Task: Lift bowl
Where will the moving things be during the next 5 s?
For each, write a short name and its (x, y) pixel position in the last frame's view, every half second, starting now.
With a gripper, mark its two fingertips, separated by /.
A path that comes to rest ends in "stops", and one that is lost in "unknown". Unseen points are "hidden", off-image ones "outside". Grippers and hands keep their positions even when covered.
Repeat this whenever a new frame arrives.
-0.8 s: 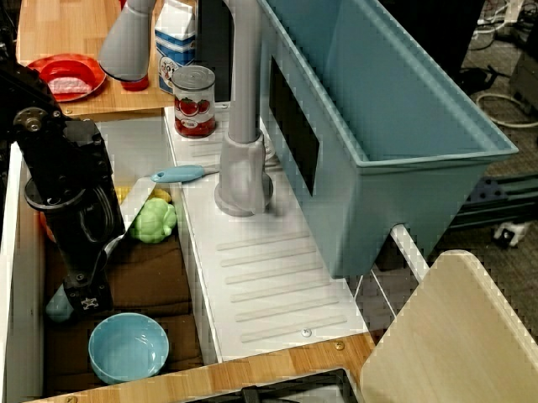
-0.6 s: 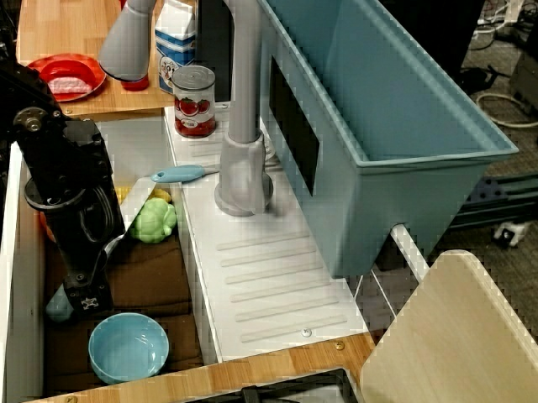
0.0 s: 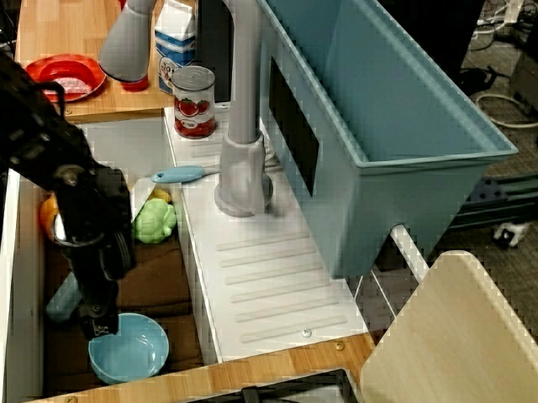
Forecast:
light blue bowl: (129, 349) (128, 349) (126, 349) (121, 349) (119, 341) (116, 334) (108, 336) (91, 324) (76, 311) (59, 303) (45, 292)
black robot gripper: (102, 336)/(86, 297) (103, 339)/(95, 300) (102, 343)/(96, 308) (107, 341)/(103, 320) (114, 328)/(111, 320) (110, 321)/(108, 312) (101, 322)/(98, 314) (83, 307)/(80, 298) (68, 291)/(66, 283) (52, 281)/(49, 272) (36, 268)/(34, 258)

